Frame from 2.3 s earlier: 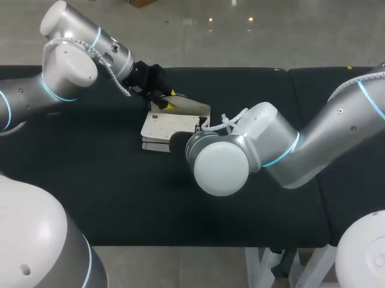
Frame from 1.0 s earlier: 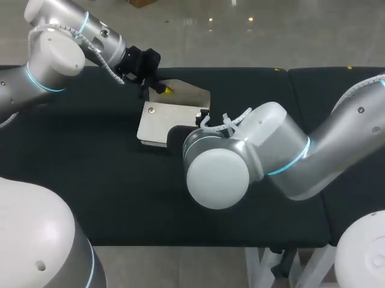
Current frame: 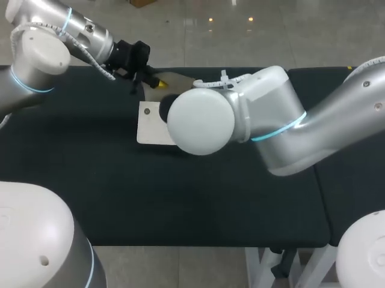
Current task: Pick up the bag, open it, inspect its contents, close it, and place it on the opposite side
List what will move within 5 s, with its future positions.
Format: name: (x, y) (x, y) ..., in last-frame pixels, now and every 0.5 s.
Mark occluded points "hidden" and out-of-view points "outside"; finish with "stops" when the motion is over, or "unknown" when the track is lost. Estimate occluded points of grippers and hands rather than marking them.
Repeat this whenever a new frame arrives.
robot's left gripper: (164, 82) (163, 76) (164, 72) (164, 73) (163, 74) (163, 74) (162, 75) stops
robot's right gripper: (196, 107) (191, 94) (190, 90) (192, 91) (192, 98) (190, 105) (189, 107) (190, 112) stops

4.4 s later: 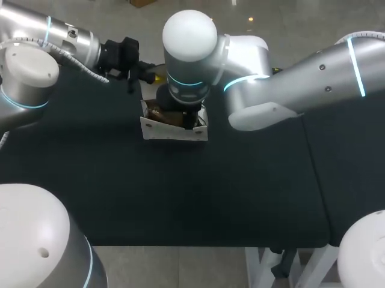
white leather handbag: (173, 104) (174, 104) (174, 104) (175, 105) (175, 106) (173, 108) (174, 111) (174, 116) (171, 124) (171, 126) (172, 130)
robot's left gripper: (160, 76) (160, 76) (161, 76) (161, 77) (160, 78) (160, 80) (160, 82) (165, 89) (166, 96) (164, 98) (167, 105)
robot's right gripper: (189, 113) (189, 112) (189, 110) (190, 104) (192, 100) (191, 97) (195, 92) (197, 99) (198, 108) (198, 117) (186, 142)

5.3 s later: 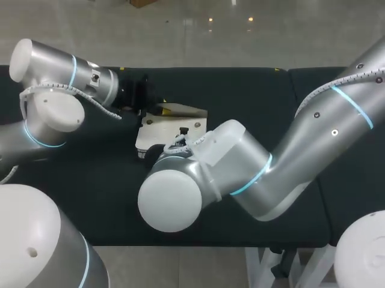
white leather handbag: (172, 131) (171, 133) (171, 134) (171, 135) (171, 137) (171, 138) stops
robot's left gripper: (166, 108) (166, 110) (167, 111) (168, 112) (167, 118) (164, 120) (160, 119) (160, 131) (155, 133) (159, 130) (160, 133)

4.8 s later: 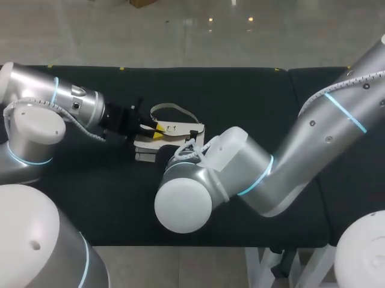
robot's left gripper: (160, 131) (159, 134) (159, 134) (162, 130) (159, 127) (151, 117) (142, 112) (140, 114) (144, 109) (142, 111) (143, 107)
robot's right gripper: (191, 150) (191, 150) (191, 150) (191, 149) (191, 149) (190, 150) (191, 136) (197, 127) (205, 118) (215, 109) (216, 107)

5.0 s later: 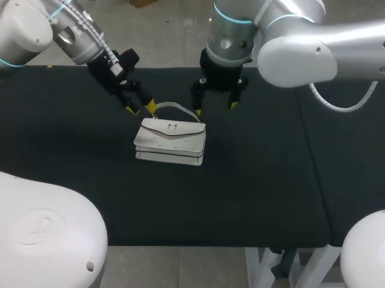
robot's left gripper: (143, 107) (134, 113) (134, 121) (133, 122) (139, 121) (142, 123) (142, 125) (144, 126) (145, 127) (145, 128) (140, 127)
robot's right gripper: (216, 107) (218, 112) (214, 121) (213, 124) (210, 127) (206, 129) (205, 131) (204, 135) (204, 134) (204, 135) (212, 133)

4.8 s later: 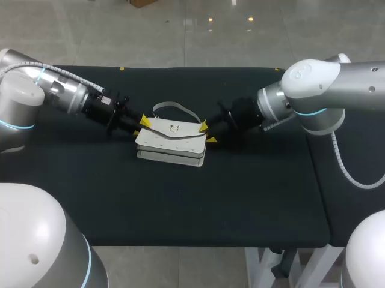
white leather handbag: (171, 138) (171, 138) (171, 137) (171, 137) (164, 130) (138, 120) (122, 111) (107, 102) (91, 92) (79, 87) (76, 86)
robot's left gripper: (144, 127) (139, 131) (140, 133) (139, 130) (131, 122) (105, 113) (90, 108) (76, 97) (60, 87) (47, 84) (43, 85)
robot's right gripper: (206, 135) (223, 130) (231, 126) (235, 122) (253, 111) (286, 99) (293, 98) (307, 96) stops

